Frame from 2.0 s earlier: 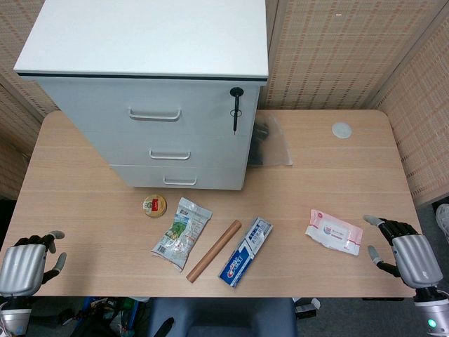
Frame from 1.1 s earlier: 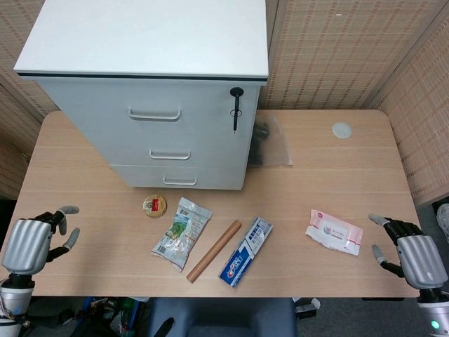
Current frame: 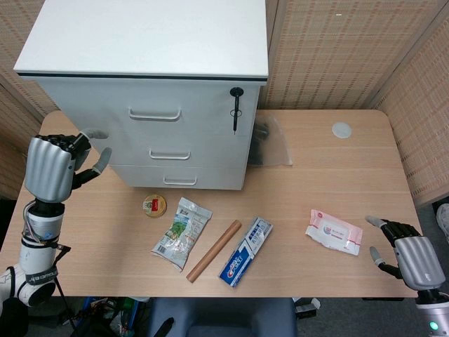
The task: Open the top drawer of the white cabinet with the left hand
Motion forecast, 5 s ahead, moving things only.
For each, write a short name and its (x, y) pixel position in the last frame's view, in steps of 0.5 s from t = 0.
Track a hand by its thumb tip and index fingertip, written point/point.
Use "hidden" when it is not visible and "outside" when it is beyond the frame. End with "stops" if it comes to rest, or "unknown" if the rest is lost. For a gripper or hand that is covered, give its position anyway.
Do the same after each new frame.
left robot hand: (109, 149)/(107, 136) (126, 136)/(123, 121) (127, 127)/(123, 114) (129, 122)/(126, 112) (136, 118)/(133, 108) (138, 117)/(135, 107) (136, 117)/(133, 109) (139, 117)/(135, 111) (139, 118)/(135, 112) (136, 123)/(133, 117) (135, 127)/(133, 122)
right robot hand: (372, 248)/(367, 218) (373, 250)/(368, 219) (373, 251)/(369, 219) (375, 252)/(372, 219) (377, 253)/(375, 220) stops

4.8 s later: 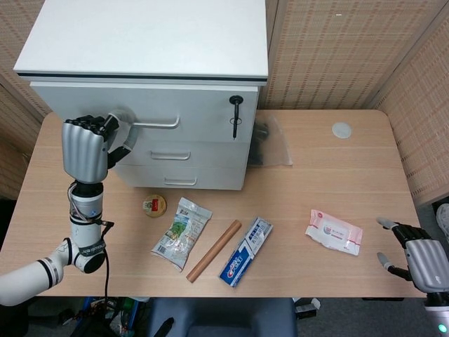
white drawer with lock and key: (152, 112) (152, 114) (151, 116) (151, 118) (153, 121) (151, 124) (150, 127) (149, 128) stops
left robot hand: (135, 126)/(133, 120) (135, 130)/(133, 124) (135, 133)/(132, 128) (135, 139)/(131, 134) (136, 145)/(133, 140) (135, 150)/(131, 145) (132, 155)/(129, 150) (132, 159)/(128, 147) (131, 161)/(128, 144) stops

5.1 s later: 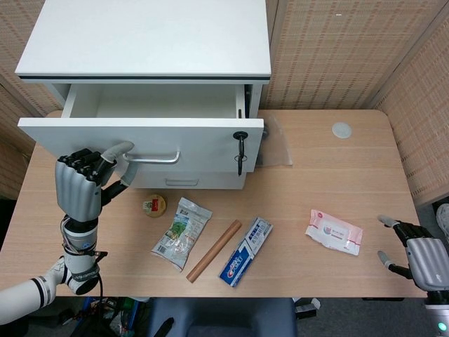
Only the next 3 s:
left robot hand: (133, 162)/(132, 145) (136, 162)/(135, 143) (138, 162)/(135, 142) (130, 173)/(118, 147) (96, 186)/(88, 170) (68, 206)/(62, 202) (56, 225)/(50, 230)
right robot hand: (380, 252)/(379, 218) (380, 252)/(380, 218) (380, 251)/(380, 218) (379, 251)/(378, 218) (376, 251)/(375, 218) (373, 252)/(370, 219) (370, 253)/(367, 220)

